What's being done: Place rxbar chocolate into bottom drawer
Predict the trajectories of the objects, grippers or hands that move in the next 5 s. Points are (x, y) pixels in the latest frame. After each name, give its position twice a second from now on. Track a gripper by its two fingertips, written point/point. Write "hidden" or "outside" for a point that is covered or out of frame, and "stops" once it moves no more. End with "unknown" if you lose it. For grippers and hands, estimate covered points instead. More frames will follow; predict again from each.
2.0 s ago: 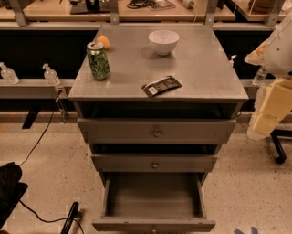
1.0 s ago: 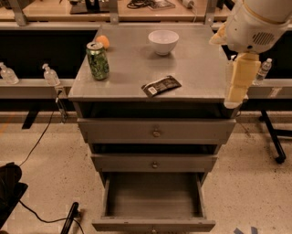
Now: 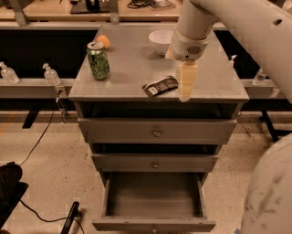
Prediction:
robot gripper with yellow fingers: (184, 99)/(167, 57) (176, 102)/(157, 64) (170, 105)/(151, 72) (168, 103)/(153, 74) (166, 101)/(154, 77) stops

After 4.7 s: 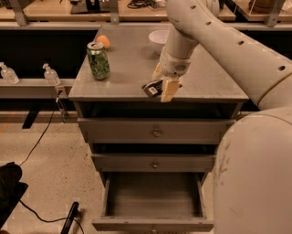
robot gripper with yellow fingers: (165, 100)/(154, 78) (165, 100)/(154, 78) (166, 102)/(154, 78) (169, 105)/(154, 75) (176, 109)/(155, 69) (180, 106)/(160, 51) (180, 104)/(161, 45) (177, 102)/(156, 46) (172, 97)/(147, 49) (170, 100)/(145, 53) (169, 107)/(144, 62)

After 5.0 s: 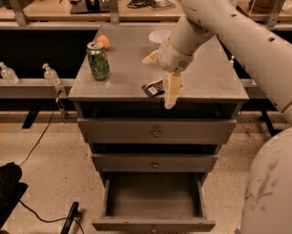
black rxbar chocolate bar: (162, 87) (162, 87) (162, 87) (162, 87) (162, 88) (165, 89) (168, 91) (169, 97) (168, 111) (167, 125) (172, 143)
robot gripper with yellow fingers: (169, 107)/(144, 62) (162, 107)/(144, 75) (164, 108)/(146, 78) (166, 107)/(149, 78) (163, 101)/(152, 80) (165, 100)/(155, 82) (167, 99)/(157, 83) (167, 103)/(159, 88) (164, 117)/(161, 101) (161, 130)/(163, 114) (166, 147)/(170, 131)

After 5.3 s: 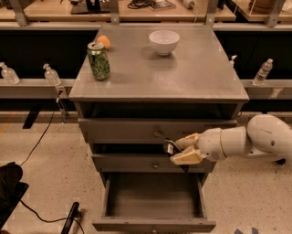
black rxbar chocolate bar: (176, 155) (178, 156) (183, 163) (183, 170) (182, 172) (187, 177) (192, 183) (185, 184) (182, 186) (181, 190) (180, 189)
robot gripper with yellow fingers: (172, 159)/(176, 143) (173, 161)/(177, 145) (180, 168)/(182, 153) (180, 176)/(183, 161) (179, 177)/(182, 163) (184, 183)/(187, 169) (188, 189)/(189, 175) (182, 189)/(183, 175) (179, 191)/(180, 178) (177, 196)/(179, 182) (176, 193)/(177, 181)

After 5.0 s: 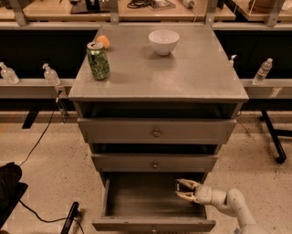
black rxbar chocolate bar: (180, 189) (173, 199) (171, 203) stops
robot gripper with yellow fingers: (176, 193)/(177, 181) (178, 206)/(183, 174) (179, 209)/(186, 172) (184, 208)/(190, 173) (186, 208)/(192, 173) (184, 206)/(191, 173) (182, 201)/(190, 173) (183, 206)/(189, 173) (186, 208)/(194, 172) (190, 213)/(199, 176) (194, 218)/(207, 181)

